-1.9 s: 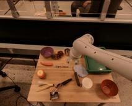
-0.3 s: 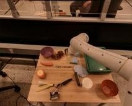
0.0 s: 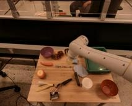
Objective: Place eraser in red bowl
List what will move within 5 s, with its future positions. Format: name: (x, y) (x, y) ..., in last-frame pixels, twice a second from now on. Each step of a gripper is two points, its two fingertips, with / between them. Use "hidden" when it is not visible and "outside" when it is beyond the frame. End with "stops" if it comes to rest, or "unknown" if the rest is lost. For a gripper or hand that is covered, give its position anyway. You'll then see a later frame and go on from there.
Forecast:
black eraser: (77, 79) (77, 79) (77, 79) (77, 79) (77, 79) (77, 79) (77, 79) (77, 79) (77, 78) (76, 76) (74, 72)
robot's right gripper: (67, 65)/(69, 52) (72, 73)/(74, 59) (75, 77)/(78, 63) (73, 79)/(78, 65) (72, 80)/(76, 67) (73, 82)/(77, 69) (74, 83)/(77, 70) (75, 84)/(78, 71) (76, 83)/(78, 75) (76, 78)/(76, 76) (74, 72)/(74, 71)

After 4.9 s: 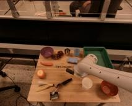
black eraser: (73, 73) (76, 67) (82, 64) (89, 64) (94, 66) (99, 67) (104, 68) (105, 72) (108, 72) (110, 74) (110, 77)
robot's right gripper: (74, 73)/(75, 73) (76, 67)/(77, 66) (85, 65)/(86, 64) (93, 66)/(93, 65) (100, 67)/(100, 66) (105, 68)/(105, 67) (107, 71)/(108, 70) (108, 75)/(109, 74) (112, 75)/(112, 75) (114, 78)/(114, 77) (113, 80)/(114, 79)

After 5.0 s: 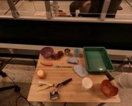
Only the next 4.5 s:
black eraser: (110, 77) (111, 77) (111, 79) (110, 81) (110, 82) (111, 80) (109, 87) (108, 90) stops
robot's right gripper: (113, 80)/(114, 79) (114, 80)/(115, 79) (114, 81)/(115, 80) (114, 82)/(115, 80) (111, 86)/(115, 82) (109, 87)/(120, 77) (109, 87)/(120, 76) (109, 86)/(118, 77) (110, 84)/(113, 81) (110, 84)/(113, 82)

